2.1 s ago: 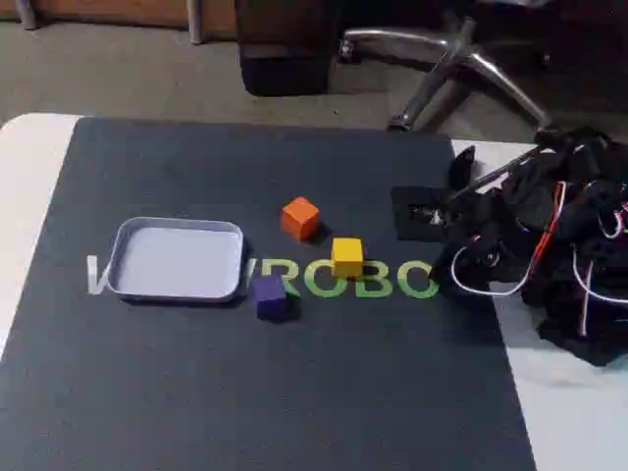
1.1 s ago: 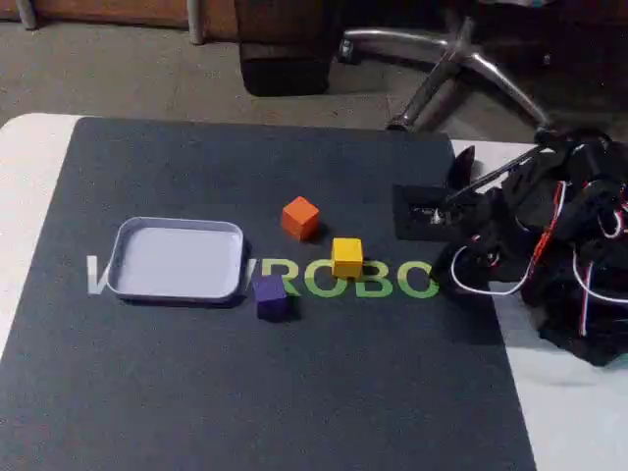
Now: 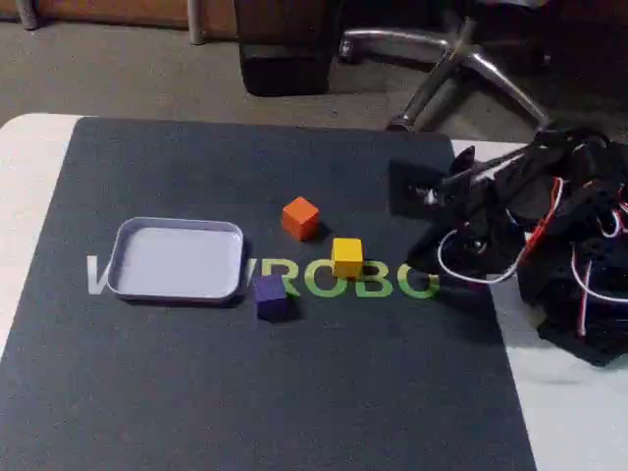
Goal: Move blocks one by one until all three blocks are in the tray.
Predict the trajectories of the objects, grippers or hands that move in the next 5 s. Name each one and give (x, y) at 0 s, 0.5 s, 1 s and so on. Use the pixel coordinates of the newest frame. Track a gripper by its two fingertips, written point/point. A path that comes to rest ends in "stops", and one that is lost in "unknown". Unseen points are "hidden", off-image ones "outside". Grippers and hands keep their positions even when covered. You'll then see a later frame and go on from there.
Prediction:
yellow block: (346, 257) (346, 257) (346, 257) (346, 257) (346, 257) (346, 257) (346, 257) (346, 257) (346, 257) (337, 248) (277, 239)
gripper: (409, 267)/(410, 268) (413, 211)/(413, 213) (426, 199)/(426, 200) (363, 238)/(363, 239) (365, 237)/(365, 243) (361, 241)/(362, 279) (337, 232)/(332, 275) (337, 231)/(334, 276) (341, 243)/(343, 286) (341, 245)/(342, 266) (277, 234)/(270, 254)

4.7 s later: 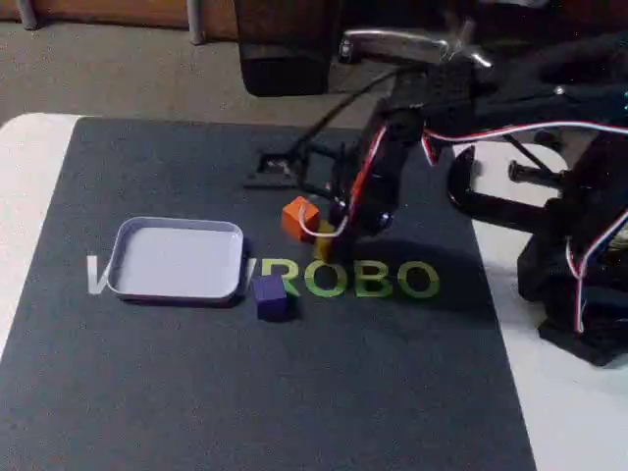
yellow block: (331, 242) (241, 237) (215, 241) (202, 256) (191, 273) stops
gripper: (329, 241)/(328, 262) (243, 232)/(231, 251) (211, 236)/(197, 253) (211, 234)/(178, 279) (264, 211)/(248, 254) (274, 218)/(274, 266) (296, 249)/(303, 297) (283, 268)/(291, 317) (270, 280)/(277, 329) (255, 283)/(258, 316) (253, 283)/(255, 309)

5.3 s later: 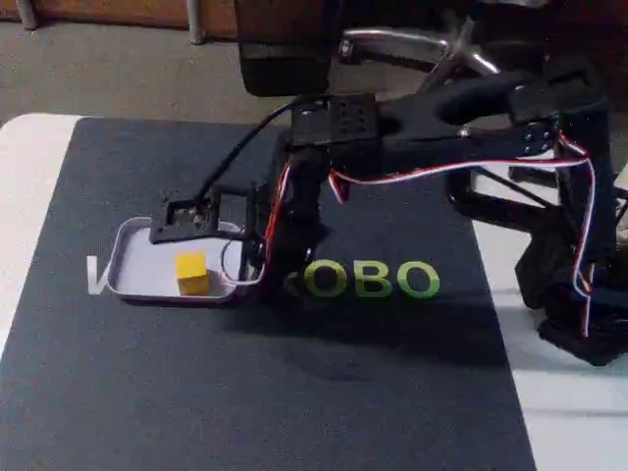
purple block: (269, 284) (221, 270) (184, 259) (184, 260) (189, 258) stops
gripper: (258, 275)/(258, 297) (245, 244)/(241, 266) (178, 247)/(166, 266) (175, 244)/(160, 262) (191, 238)/(158, 278) (203, 211)/(155, 265) (203, 165)/(202, 165) (249, 137)/(249, 138) (288, 151)/(288, 152) (277, 164)/(277, 165) (318, 167)/(318, 168)

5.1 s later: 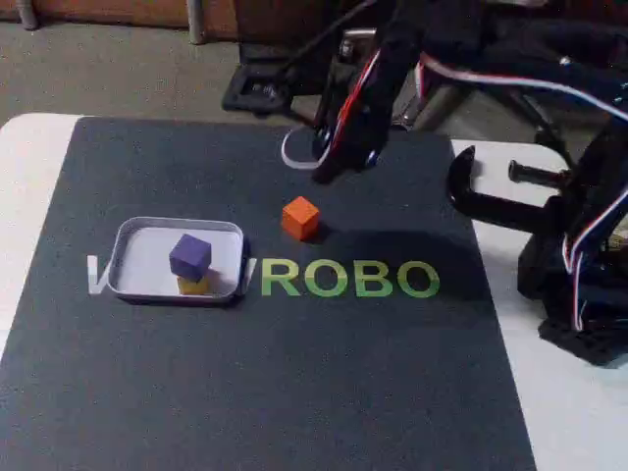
orange block: (300, 218) (300, 218) (300, 218) (300, 218) (300, 218) (298, 219) (299, 219) (305, 212) (260, 208) (230, 208) (220, 214)
gripper: (313, 180)/(313, 180) (294, 186)/(291, 197) (314, 195)/(309, 221) (313, 198)/(304, 241) (302, 202)/(286, 242) (307, 202)/(281, 236) (307, 205)/(286, 234) (305, 208)/(294, 223) (280, 206)/(268, 221) (221, 206)/(206, 219) (219, 209)/(203, 223)

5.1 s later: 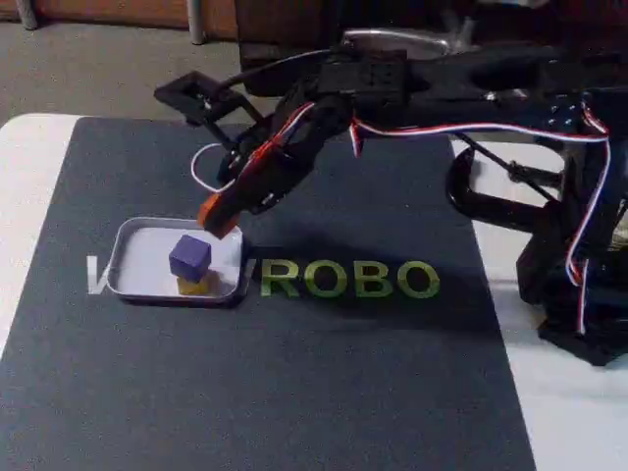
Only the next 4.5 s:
orange block: (218, 215) (211, 246) stops
gripper: (219, 211)/(204, 225) (223, 209)/(185, 244) (248, 185)/(248, 186) (314, 191)/(314, 192) (395, 231)/(395, 232) (425, 261)/(425, 262) (430, 293)/(430, 294) (432, 299)/(433, 300) (431, 294)/(432, 295) (431, 294)/(431, 295)

